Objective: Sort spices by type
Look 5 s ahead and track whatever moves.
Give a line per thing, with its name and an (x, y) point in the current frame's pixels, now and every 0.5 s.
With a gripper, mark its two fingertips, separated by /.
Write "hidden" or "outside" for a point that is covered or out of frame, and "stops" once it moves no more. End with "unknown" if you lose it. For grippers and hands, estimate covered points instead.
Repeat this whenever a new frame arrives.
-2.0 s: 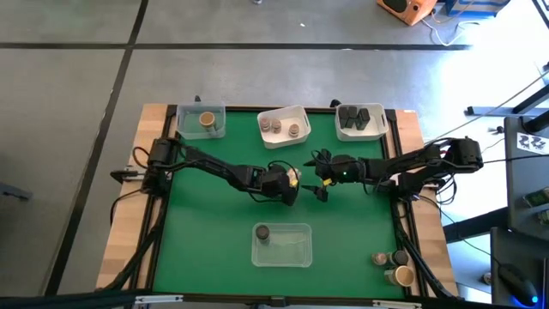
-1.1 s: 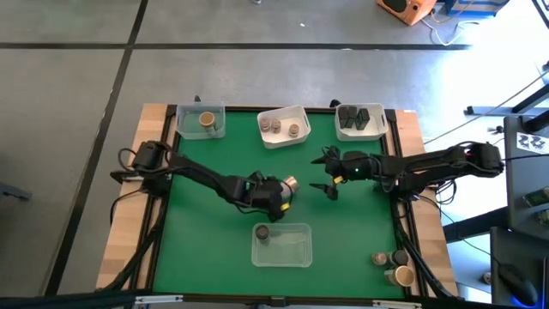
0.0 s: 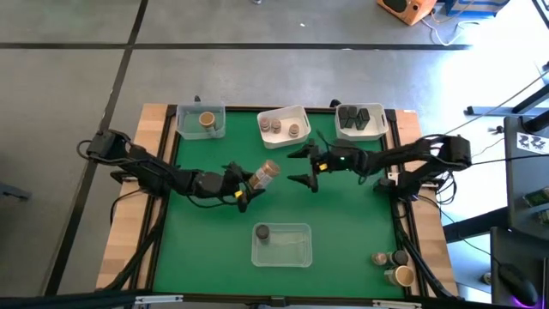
glass spice jar with wooden lid: (263, 175) (264, 174) (265, 174) (266, 170) (263, 164) (256, 167) stops
robot's left gripper: (261, 178)/(265, 190) (263, 177)/(266, 189) (263, 175)/(266, 189) (250, 174)/(256, 189) (236, 168)/(243, 183) (234, 166)/(243, 180) (234, 166)/(243, 180) (239, 160)/(247, 175) (250, 154)/(259, 170) stops
robot's right gripper: (287, 177)/(287, 157) (269, 181)/(264, 160) (265, 180)/(261, 165) (266, 175)/(263, 160) (257, 169)/(257, 154) (253, 173)/(253, 159) (254, 176)/(253, 157) (270, 174)/(268, 155) (281, 177)/(280, 158) stops

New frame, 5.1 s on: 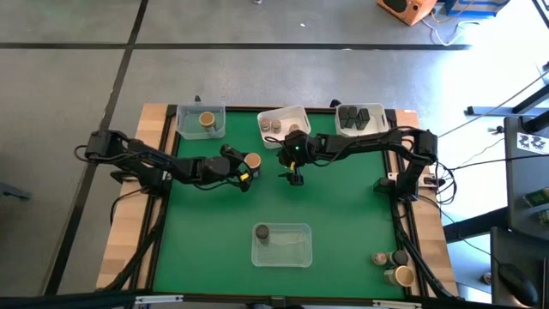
glass spice jar with wooden lid: (253, 165) (238, 152) (220, 136) (207, 120) (195, 111) (188, 113) (187, 119) stops
robot's left gripper: (252, 155)/(259, 166) (239, 146)/(248, 157) (216, 124)/(228, 133) (201, 111)/(215, 117) (185, 103)/(200, 106) (176, 106)/(191, 107) (182, 114)/(195, 114) (182, 114)/(196, 115) (182, 112)/(197, 114) stops

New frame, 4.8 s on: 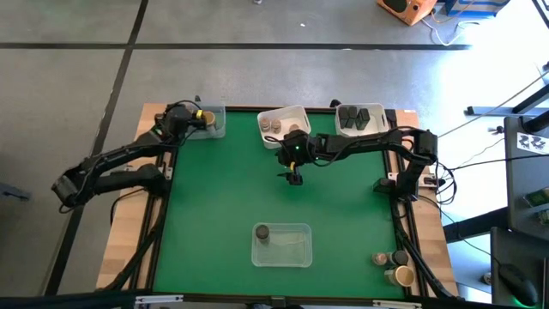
robot's left gripper: (178, 110)/(195, 111) (179, 108)/(199, 110) (208, 108)/(223, 116) (231, 137)/(241, 152) (249, 160)/(256, 177) (257, 172)/(263, 190) (268, 191)/(272, 209) (274, 194)/(278, 214) stops
robot's right gripper: (277, 175)/(275, 156) (277, 175)/(275, 156) (276, 173)/(275, 154) (281, 172)/(280, 152) (295, 178)/(294, 159) (313, 191)/(311, 171) (327, 208)/(326, 187) (358, 185)/(364, 164) (377, 188)/(382, 169) (384, 191)/(389, 172) (384, 184)/(385, 177)

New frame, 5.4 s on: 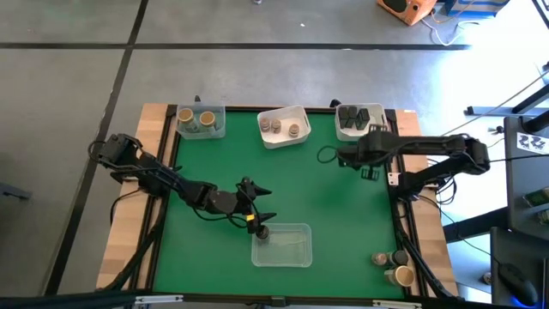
robot's right gripper: (373, 155)/(374, 148) (362, 131)/(365, 124) (355, 131)/(357, 124) (350, 135)/(352, 126) (356, 136)/(360, 122) (343, 157)/(347, 142) (339, 186)/(339, 170) (341, 202)/(340, 186) (346, 217)/(344, 200) (351, 228)/(349, 210) (359, 240)/(357, 223)

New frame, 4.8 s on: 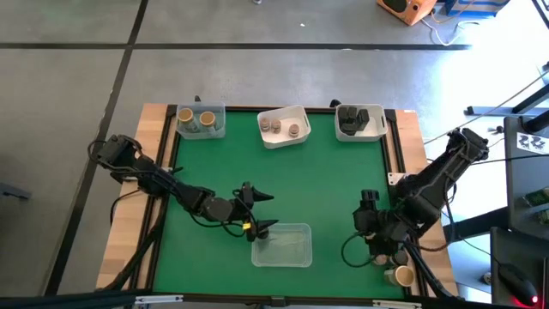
small pink spice bottle: (378, 258) hidden (378, 258) hidden hidden hidden hidden hidden hidden (298, 115) (294, 117)
robot's left gripper: (274, 199)/(278, 220) (274, 199)/(278, 220) (274, 199)/(278, 221) (274, 199)/(278, 221) (274, 199)/(278, 221) (274, 199)/(278, 221) (274, 199)/(278, 221) (274, 199)/(278, 221) (270, 193)/(276, 215) (270, 183)/(278, 203) (270, 181)/(278, 201)
robot's right gripper: (355, 234)/(353, 216) (363, 245)/(362, 227) (376, 262)/(375, 244) (380, 269)/(380, 252) (379, 268)/(379, 252) (371, 258)/(370, 247) (340, 217)/(340, 207) (319, 193)/(319, 183) (308, 157)/(309, 147) (299, 118)/(302, 109) (295, 120)/(298, 112)

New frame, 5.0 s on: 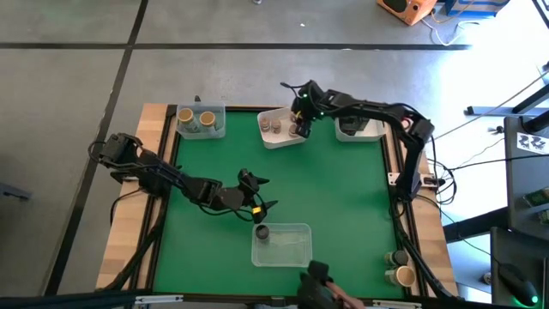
small pink spice bottle: (294, 117) (294, 119) hidden hidden (303, 122) (304, 124) (304, 124) (304, 124) (307, 120) stops
small pink spice bottle: (265, 124) (265, 124) (267, 124) (271, 127) (274, 129) (274, 129) (274, 129) (274, 129) (277, 118) stops
small pink spice bottle: (276, 126) (276, 126) (278, 126) (282, 128) (286, 130) (286, 130) (286, 130) (286, 130) (287, 122) stops
robot's left gripper: (270, 181)/(278, 201) (270, 182)/(278, 201) (270, 182)/(278, 201) (270, 182)/(278, 201) (270, 182)/(278, 201) (270, 182)/(278, 201) (270, 156)/(282, 172) (271, 145)/(281, 157) (258, 127)/(271, 136) (270, 157)/(280, 172) (277, 193)/(283, 213)
robot's right gripper: (295, 121)/(298, 113) (296, 124)/(299, 117) (296, 126)/(300, 116) (296, 127)/(301, 115) (295, 121)/(300, 106) (301, 131)/(306, 114) (312, 166)/(313, 148) (324, 172)/(325, 154) (324, 175)/(325, 158) (330, 196)/(329, 178) (342, 218)/(340, 199)

